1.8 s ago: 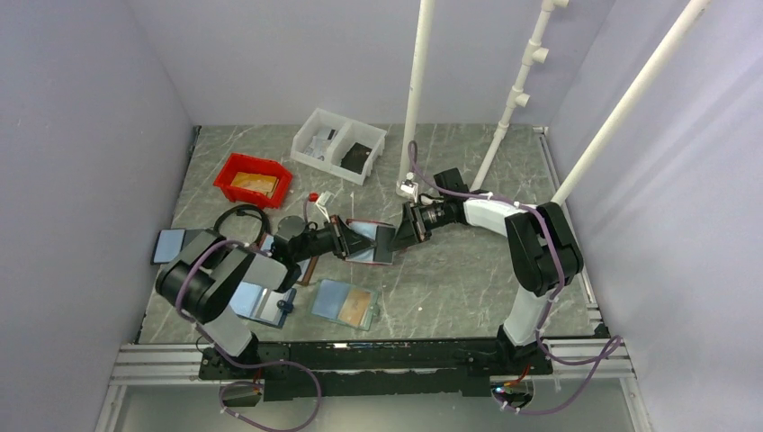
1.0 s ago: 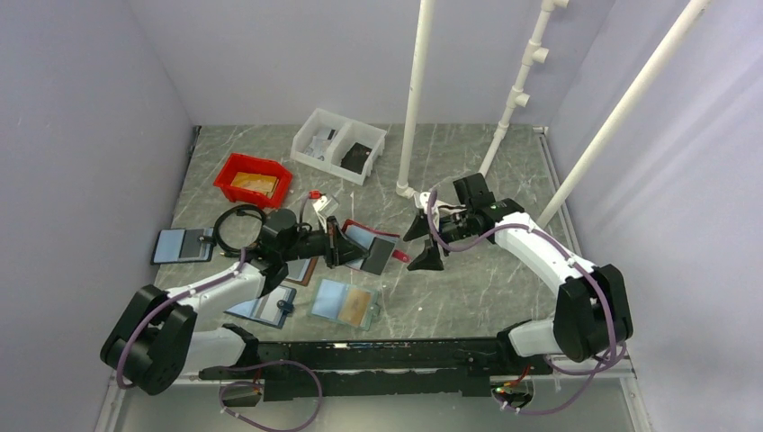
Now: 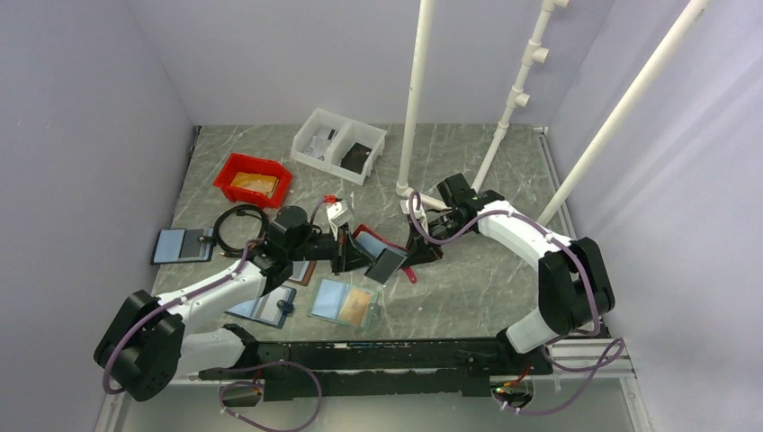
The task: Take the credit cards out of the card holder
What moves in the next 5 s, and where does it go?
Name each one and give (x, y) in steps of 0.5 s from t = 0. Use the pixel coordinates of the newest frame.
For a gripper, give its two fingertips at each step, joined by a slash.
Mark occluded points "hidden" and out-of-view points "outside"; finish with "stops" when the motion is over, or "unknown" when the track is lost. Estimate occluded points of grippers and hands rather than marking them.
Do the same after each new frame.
black credit card: (384, 265) (374, 258) (367, 255) (363, 253) (365, 256) (377, 263) (381, 265) (385, 260) (391, 255) stops
robot's left gripper: (376, 262)/(376, 262) (369, 256)/(369, 256) (360, 251)/(360, 251) (347, 249)/(347, 249) (354, 251)/(354, 251) (371, 259)/(371, 259) (375, 261)/(375, 261) (358, 248)/(371, 257) (349, 255)/(358, 244) (355, 258)/(361, 237) (369, 258)/(375, 234)
robot's right gripper: (401, 264)/(401, 261) (401, 263)/(400, 261) (404, 265)/(403, 263) (410, 264)/(410, 259) (413, 258)/(413, 237) (403, 261)/(400, 242) (391, 264)/(391, 264) (396, 261)/(396, 261) (403, 255)/(403, 255) stops

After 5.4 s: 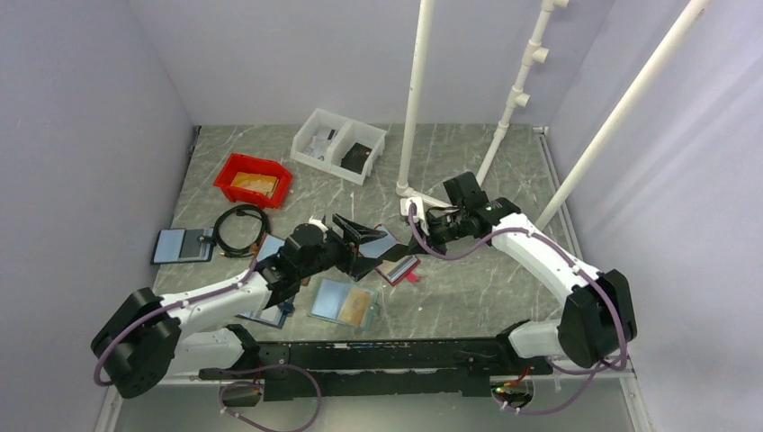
black credit card: (396, 253) (396, 249) (386, 244) (366, 241) (344, 220) (325, 170) (338, 147) (352, 143) (355, 150) (358, 155) (358, 155)
robot's left gripper: (381, 259)/(385, 233) (388, 252)/(390, 239) (390, 244)/(390, 244) (359, 238)/(359, 238) (347, 226)/(347, 226) (325, 166)/(325, 166) (340, 145)/(340, 145) (352, 142)/(352, 142) (353, 146)/(358, 146) (331, 132)/(342, 133) (282, 184)/(312, 193)
robot's right gripper: (406, 252)/(406, 252) (404, 251)/(404, 251) (405, 270)/(402, 248) (410, 285)/(402, 259) (414, 283)/(406, 259) (420, 278)/(413, 254) (422, 275)/(416, 251) (423, 273)/(418, 250) (422, 273)/(417, 250) (426, 268)/(423, 245) (441, 250)/(445, 224)

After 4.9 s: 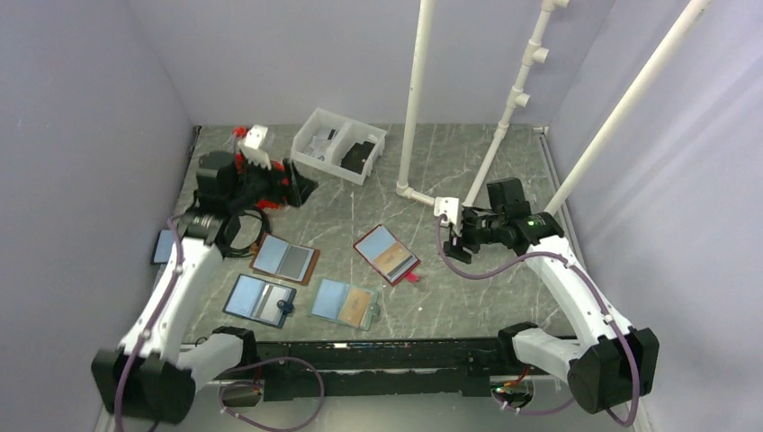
robot's left gripper: (288, 174)/(316, 182) (254, 215)/(289, 224) (254, 217)/(289, 226) (253, 220)/(288, 227) (246, 220)/(281, 224) (258, 218)/(290, 223) stops
robot's right gripper: (439, 253)/(442, 227) (447, 237)/(458, 203) (452, 200)/(475, 176) (466, 184)/(488, 167) (469, 173)/(492, 167) (474, 179)/(501, 171) (478, 182)/(507, 175) (474, 194)/(501, 184) (476, 192)/(503, 183) stops

